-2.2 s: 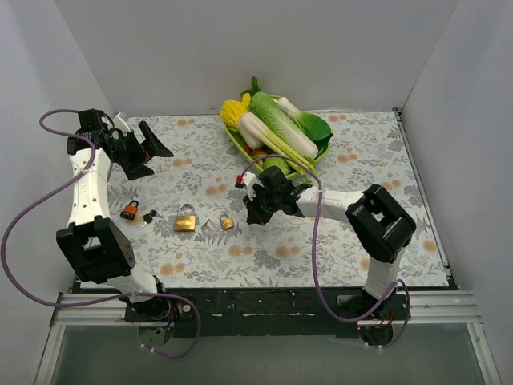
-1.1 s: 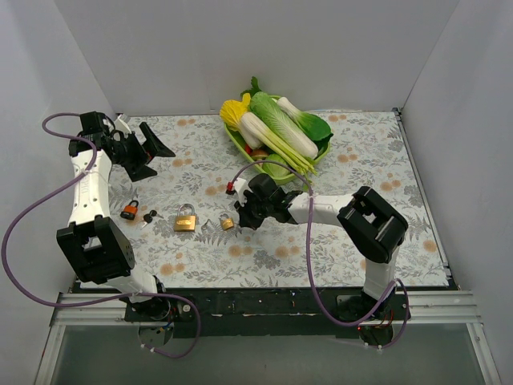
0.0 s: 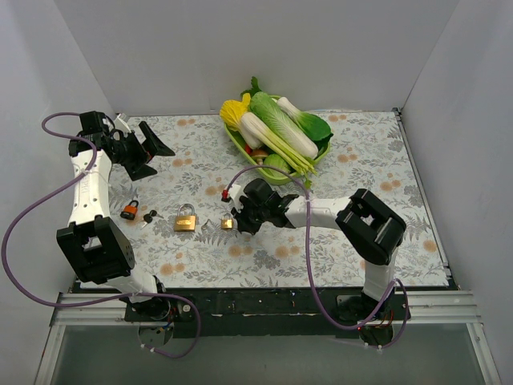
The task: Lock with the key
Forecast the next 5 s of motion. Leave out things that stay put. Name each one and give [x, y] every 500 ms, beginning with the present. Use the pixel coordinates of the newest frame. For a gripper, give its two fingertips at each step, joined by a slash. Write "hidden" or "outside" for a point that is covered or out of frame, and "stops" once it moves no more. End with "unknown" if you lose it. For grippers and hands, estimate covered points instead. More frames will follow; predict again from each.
robot's left gripper: [156, 171]/[174, 153] [157, 171]/[174, 153] [157, 171]/[174, 153] [157, 171]/[174, 152] [158, 169]/[175, 150] [159, 168]/[175, 150] [160, 167]/[176, 149] [161, 166]/[176, 148] [160, 164]/[176, 147] [160, 157]/[176, 143] [183, 150]/[198, 166]
robot's right gripper: [238, 229]/[238, 229] [240, 229]/[240, 229] [244, 224]/[244, 224] [239, 222]/[246, 216] [259, 206]/[268, 189] [269, 210]/[274, 192] [269, 205]/[271, 198] [272, 214]/[274, 205] [275, 216]/[277, 207] [276, 218]/[278, 212] [265, 209]/[266, 202]

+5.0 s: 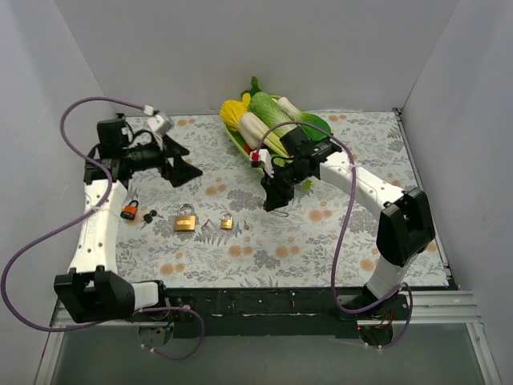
long-shackle brass padlock: [277, 212] [275, 223] [273, 226] [272, 228] [272, 224] [268, 201] [268, 190] stops
round-headed silver key: [262, 206] [258, 215] [257, 217] [256, 220] hidden hidden hidden hidden hidden hidden hidden
robot's left gripper: [189, 152]/[203, 171] [243, 202]/[240, 227] [260, 212]/[256, 227] [265, 216]/[262, 225] [266, 220]/[265, 224] [257, 194]/[257, 197] [258, 190]/[258, 192] [260, 187]/[260, 190] stops
robot's right gripper: [265, 209]/[266, 203] [263, 219]/[263, 214] [261, 222]/[260, 217] [261, 224]/[259, 219] [262, 223]/[260, 219] [282, 195]/[282, 183] [283, 193]/[283, 179] [275, 198]/[274, 190] [274, 192]/[274, 192] stops

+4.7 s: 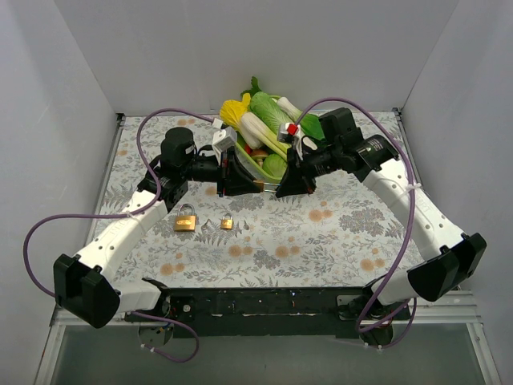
long-shackle brass padlock: [269, 187] [269, 190] [271, 189] [271, 188] [264, 183] [267, 178] [267, 188] [263, 203] [262, 214] [264, 222] [263, 224]
round-headed silver key: hidden hidden hidden hidden [248, 182] [252, 175] [253, 185] [249, 203] [248, 214] [250, 223] [249, 226]
robot's left gripper: [262, 186]/[263, 188] [264, 189]/[264, 191] [267, 190]/[267, 192] [268, 188]/[268, 190] [246, 172]/[251, 194] [238, 151]/[243, 184] [270, 166]/[268, 207] [264, 188]/[262, 217] [269, 206]/[265, 223] [273, 215]/[269, 230] [273, 220]/[267, 238]
robot's right gripper: [273, 194]/[273, 194] [274, 197]/[274, 197] [273, 196]/[273, 196] [274, 195]/[274, 195] [270, 188]/[270, 188] [274, 181]/[274, 181] [274, 195]/[274, 195] [270, 210]/[270, 210] [269, 218]/[269, 218] [270, 225]/[270, 225] [271, 228]/[271, 228]

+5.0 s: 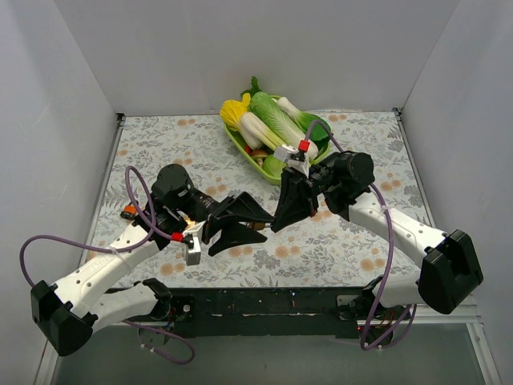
long-shackle brass padlock: [263, 225] [262, 229] [264, 219] [268, 200] [273, 183] [273, 185] [273, 187] hidden hidden [292, 182] [292, 183]
robot's left gripper: [273, 221]/[267, 239] [273, 223]/[266, 241] [273, 226]/[269, 236] [275, 221]/[270, 232] [283, 176]/[283, 188] [277, 181]/[279, 192] [281, 184]/[283, 194] [283, 183]/[287, 192] [281, 183]/[284, 190] [275, 178]/[286, 200] [281, 174]/[291, 195]
robot's right gripper: [271, 228]/[271, 228] [269, 231]/[269, 231] [269, 232]/[269, 232] [282, 191]/[273, 182] [289, 175]/[299, 169] [280, 177]/[290, 172] [274, 179]/[283, 173] [273, 179]/[279, 176] [279, 176]/[279, 176] [293, 168]/[293, 168] [293, 174]/[293, 174]

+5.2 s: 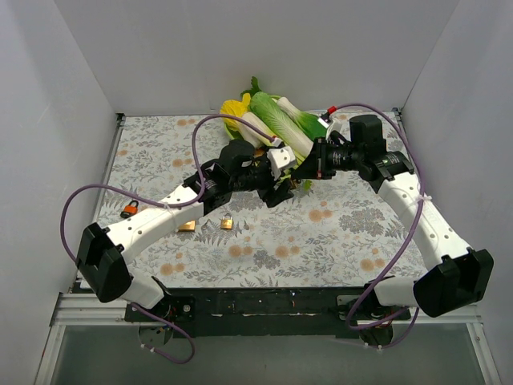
long-shackle brass padlock: [292, 184] [290, 189] [285, 198] [285, 201] [286, 201] hidden hidden hidden hidden hidden hidden
round-headed silver key: hidden hidden [291, 198] [293, 200] [293, 201] [296, 202] [305, 201] [320, 194] stops
robot's left gripper: [286, 176]/[294, 194] [292, 183]/[295, 191] [284, 195]/[286, 203] [289, 198]/[290, 206] [290, 199]/[290, 207] [285, 199]/[286, 207] [266, 214]/[264, 222] [259, 237]/[253, 242] [265, 233]/[258, 236] [268, 233]/[261, 236] [270, 232]/[263, 235]
robot's right gripper: [292, 174]/[292, 174] [291, 177]/[293, 177] [295, 188]/[301, 185] [294, 198]/[297, 194] [294, 198]/[294, 198] [295, 199]/[295, 199] [308, 197]/[308, 197] [323, 192]/[323, 192] [324, 191]/[324, 191] stops

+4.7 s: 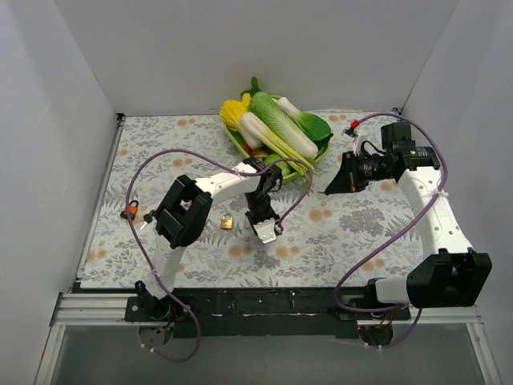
round-headed silver key: [323, 192] [324, 192] [324, 199] [317, 212] hidden hidden hidden hidden [284, 228] stops
robot's left gripper: [269, 232]/[262, 235] [278, 229]/[258, 237] [278, 219]/[255, 230] [243, 175]/[236, 205] [198, 154]/[217, 166] [198, 160]/[217, 166] [198, 163]/[217, 169] [195, 165]/[215, 171] [194, 168]/[215, 175] [191, 155]/[213, 156] [191, 155]/[213, 150]
robot's right gripper: [326, 190]/[326, 190] [326, 190]/[326, 190] [326, 197]/[326, 197] [316, 214]/[316, 214] [300, 221]/[300, 221] [295, 218]/[295, 218] [293, 224]/[293, 224] [290, 228]/[290, 228] [285, 231]/[288, 229] [277, 212]/[296, 204] [333, 160]/[359, 155]

